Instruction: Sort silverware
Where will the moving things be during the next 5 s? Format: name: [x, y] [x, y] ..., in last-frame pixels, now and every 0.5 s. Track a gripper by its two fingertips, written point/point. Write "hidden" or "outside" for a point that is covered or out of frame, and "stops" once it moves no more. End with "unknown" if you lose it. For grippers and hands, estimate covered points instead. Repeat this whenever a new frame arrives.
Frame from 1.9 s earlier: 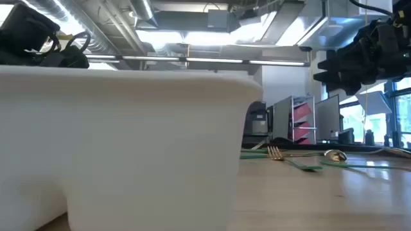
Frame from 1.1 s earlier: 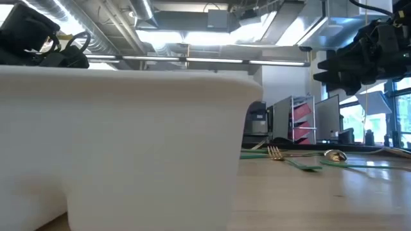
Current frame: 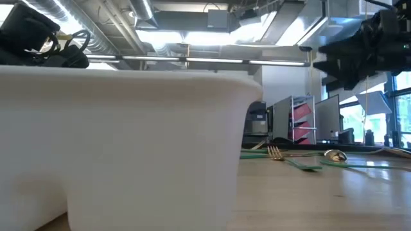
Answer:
green-handled gold knife: [363, 153] [363, 153] [363, 153] [363, 153] [363, 153] [365, 153] [361, 138] [301, 78] [209, 9] [125, 46] hidden
left gripper: [106, 89]/[100, 91] [106, 89]/[100, 91] [106, 89]/[100, 91] [106, 89]/[100, 91] [106, 89]/[100, 91] [106, 89]/[100, 91] [106, 89]/[100, 91] [115, 80]/[109, 84] [130, 72]/[123, 76] stops
right gripper: [313, 65]/[318, 49] [315, 39]/[317, 24] [331, 88]/[331, 80] [357, 132]/[354, 127] [384, 158]/[380, 154] [384, 160]/[382, 158] [378, 144]/[375, 142] [305, 82]/[307, 80] [196, 12]/[202, 9] [110, 41]/[116, 40] [103, 67]/[108, 65]

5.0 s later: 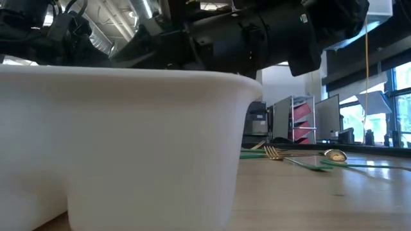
left gripper: [131, 73]/[125, 77] [131, 73]/[125, 77] [131, 73]/[125, 77] [131, 73]/[125, 77] [130, 63]/[123, 68] outside outside outside outside outside outside
right gripper: [103, 67]/[108, 65] [121, 91]/[126, 89] [119, 91]/[128, 89] [101, 82]/[116, 80] [92, 64]/[108, 58] [140, 34]/[144, 23] [180, 13]/[181, 3] [213, 26]/[217, 20] [231, 42]/[235, 40] [238, 49]/[242, 49] [246, 55]/[250, 55]

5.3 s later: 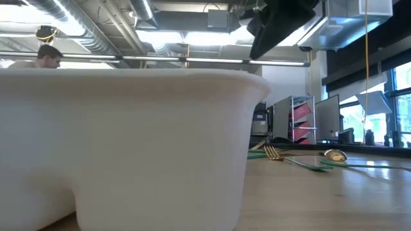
left gripper: outside outside outside outside outside [42, 64]/[86, 41] [48, 83]/[81, 67] [55, 103]/[79, 95] [63, 122]/[85, 115] [57, 121]/[96, 114] [56, 88]/[92, 81]
right gripper: [251, 58]/[255, 58] [252, 59]/[256, 60] [253, 61]/[257, 61] [257, 62]/[261, 63] [261, 64]/[265, 64] [265, 65]/[270, 66] [263, 65]/[267, 66] [261, 65]/[265, 65] [261, 65]/[266, 65] [262, 65]/[265, 65] [266, 73]/[261, 65]

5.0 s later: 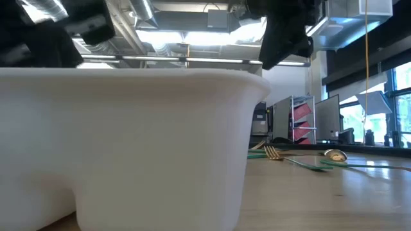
white cutlery tray: [127, 148] [127, 148] [127, 148] [127, 148] [127, 148] [125, 148] [109, 150] [105, 150] stops
green-handled gold fork: [296, 161] [296, 161] [296, 161] [297, 161] [299, 161] [301, 155] [261, 121] [246, 131] [290, 154] [313, 162] [313, 162]
green-handled utensil: [374, 167] [374, 167] [374, 167] [374, 167] [378, 167] [396, 166] stops
left gripper: [55, 90]/[91, 83] [71, 61]/[98, 52] [72, 50]/[97, 43] [71, 40]/[95, 36] [71, 31]/[94, 29] [71, 25]/[93, 25] [66, 17]/[82, 13] [49, 31]/[69, 29] [45, 33]/[70, 30] stops
right gripper: [265, 69]/[260, 61] [278, 124]/[269, 122] [281, 140]/[272, 137] [283, 152]/[275, 148] [285, 162]/[279, 158] [285, 156]/[281, 155] [251, 106]/[247, 105] [199, 50]/[196, 47] [223, 71]/[219, 68] [275, 109]/[271, 106] [293, 147]/[287, 145]

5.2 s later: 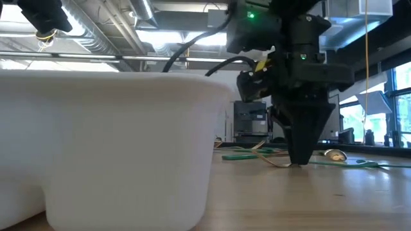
green-handled gold fork: [313, 162] [313, 162] [309, 156] [285, 125] [210, 67] [147, 65] [104, 65] [64, 62] hidden hidden hidden
left gripper: [46, 33]/[70, 30] [46, 33]/[70, 30] [46, 33]/[70, 30] [46, 33]/[70, 30] [44, 37]/[72, 38] [42, 42]/[73, 50] [41, 42]/[74, 53] stops
right gripper: [302, 166]/[294, 163] [299, 166]/[295, 164] [292, 159]/[289, 158] [268, 127]/[265, 126] [201, 62]/[197, 60] [141, 62]/[137, 58] [103, 67]/[97, 62] [68, 68]/[61, 63] [68, 86]/[62, 80] [87, 113]/[82, 108] [95, 114]/[72, 107]

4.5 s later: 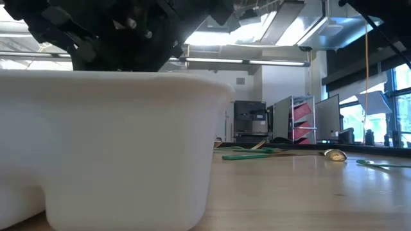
left gripper: [41, 42]/[76, 55] [41, 42]/[76, 55] [42, 42]/[75, 53] [54, 45]/[93, 58] [109, 66]/[138, 73] [132, 106]/[154, 106] [136, 132]/[159, 132] [141, 138]/[161, 138] [145, 144]/[162, 144] [149, 149]/[163, 149] [151, 149]/[160, 149]
right gripper: [87, 113]/[82, 108] [95, 114]/[72, 107] [96, 96]/[72, 87] [173, 51]/[168, 46] [229, 45]/[226, 41] [244, 22]/[241, 18] outside outside outside outside outside

